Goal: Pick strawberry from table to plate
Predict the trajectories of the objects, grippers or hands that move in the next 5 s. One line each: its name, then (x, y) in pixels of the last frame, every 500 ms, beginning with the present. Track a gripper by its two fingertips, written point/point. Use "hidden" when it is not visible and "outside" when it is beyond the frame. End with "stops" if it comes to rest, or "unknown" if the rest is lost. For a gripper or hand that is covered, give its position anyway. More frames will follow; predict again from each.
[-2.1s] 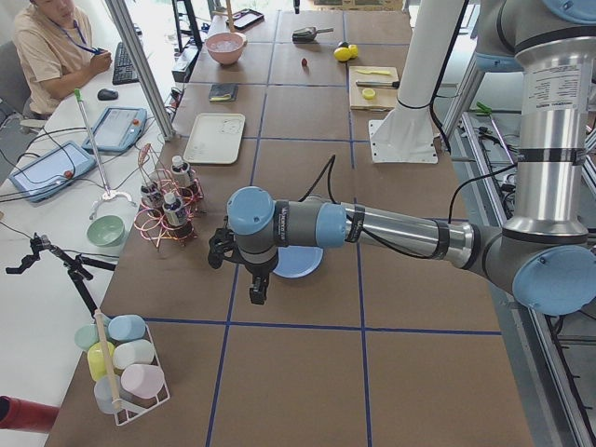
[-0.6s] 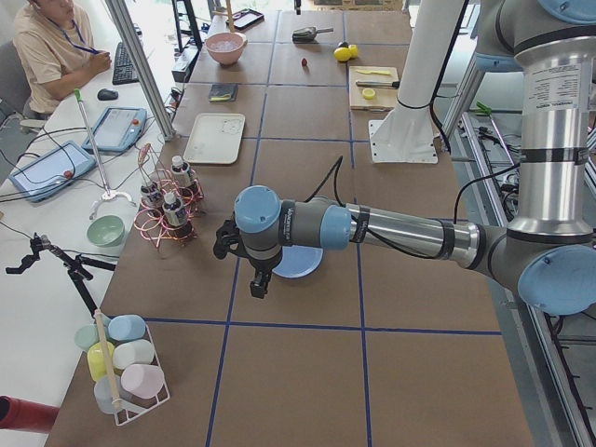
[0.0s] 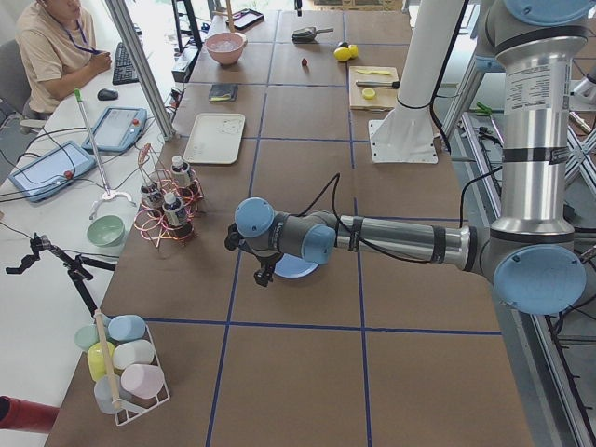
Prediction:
blue plate: (296, 257) (295, 255) (295, 253) (294, 236) (295, 204) (295, 173) (298, 148) (303, 129) (303, 128) (302, 133) (301, 136)
robot's left gripper: (272, 280)/(286, 254) (273, 290)/(284, 265) (275, 289)/(286, 265) (279, 285)/(289, 265) (283, 272)/(284, 269) (282, 220)/(283, 218) (295, 158)/(295, 157) (301, 148)/(301, 147) (301, 150)/(301, 149) (301, 154)/(301, 153) (300, 156)/(301, 146)
robot's right gripper: (301, 21)/(299, 16) (301, 23)/(299, 17) (302, 24)/(299, 18) (302, 24)/(299, 19) (302, 25)/(299, 19) (302, 25)/(299, 19) (301, 25)/(299, 20) (301, 25)/(298, 20) (301, 26)/(298, 20) (301, 27)/(298, 21) (301, 34)/(298, 28)

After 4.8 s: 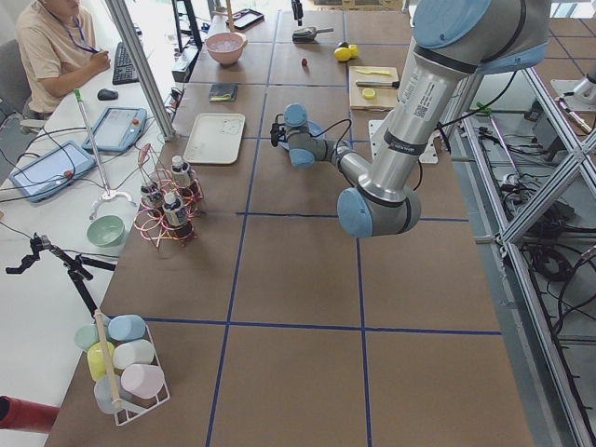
robot's left gripper: (301, 154)/(301, 151) (299, 155)/(300, 137) (299, 154)/(300, 134) (299, 154)/(300, 135) (300, 154)/(300, 135) (300, 154)/(301, 135) (300, 152)/(301, 132) (298, 153)/(299, 133) (298, 169)/(301, 148) (299, 179)/(302, 157) (299, 179)/(302, 157)
robot's right gripper: (301, 30)/(297, 25) (302, 47)/(300, 40) (303, 64)/(301, 57) (304, 69)/(303, 62) (305, 70)/(304, 65) (305, 69)/(304, 66) (299, 70)/(299, 67) (303, 100)/(304, 97) (302, 129)/(304, 126) (301, 138)/(304, 135) (299, 142)/(301, 139)

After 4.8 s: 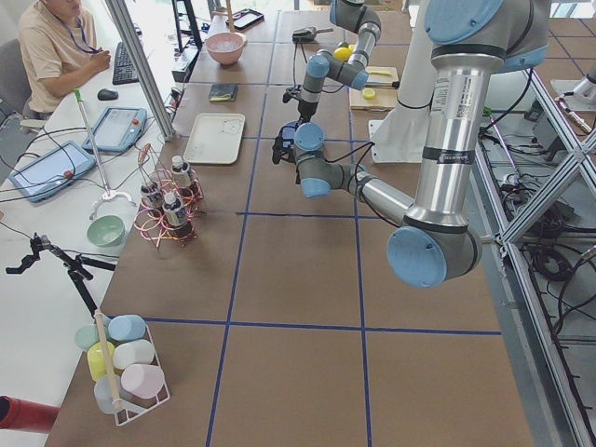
robot's left gripper: (299, 179)/(302, 157) (299, 179)/(302, 157) (299, 179)/(302, 157) (296, 191)/(301, 169) (284, 230)/(295, 208) (276, 270)/(292, 245) (274, 303)/(289, 275) (268, 310)/(281, 278) (276, 310)/(285, 277) (277, 319)/(281, 285) (276, 322)/(280, 289)
robot's right gripper: (299, 141)/(302, 138) (299, 143)/(301, 139) (297, 143)/(303, 135) (296, 110)/(303, 103) (297, 65)/(300, 58) (298, 29)/(298, 23) (304, 18)/(302, 11) stops

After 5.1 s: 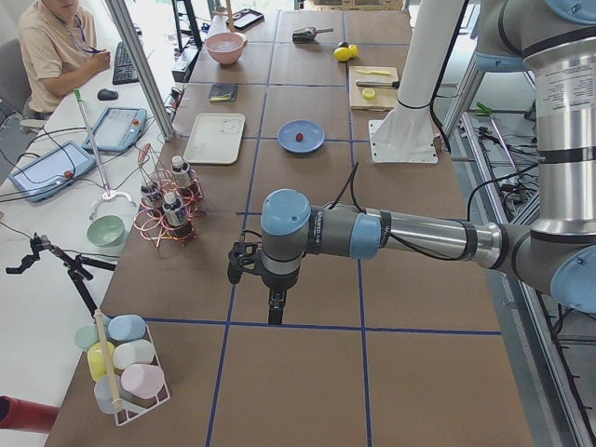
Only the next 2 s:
robot's left gripper: (275, 322)/(279, 288) (264, 314)/(270, 281) (261, 311)/(269, 279) (262, 312)/(269, 279) (261, 315)/(273, 283)

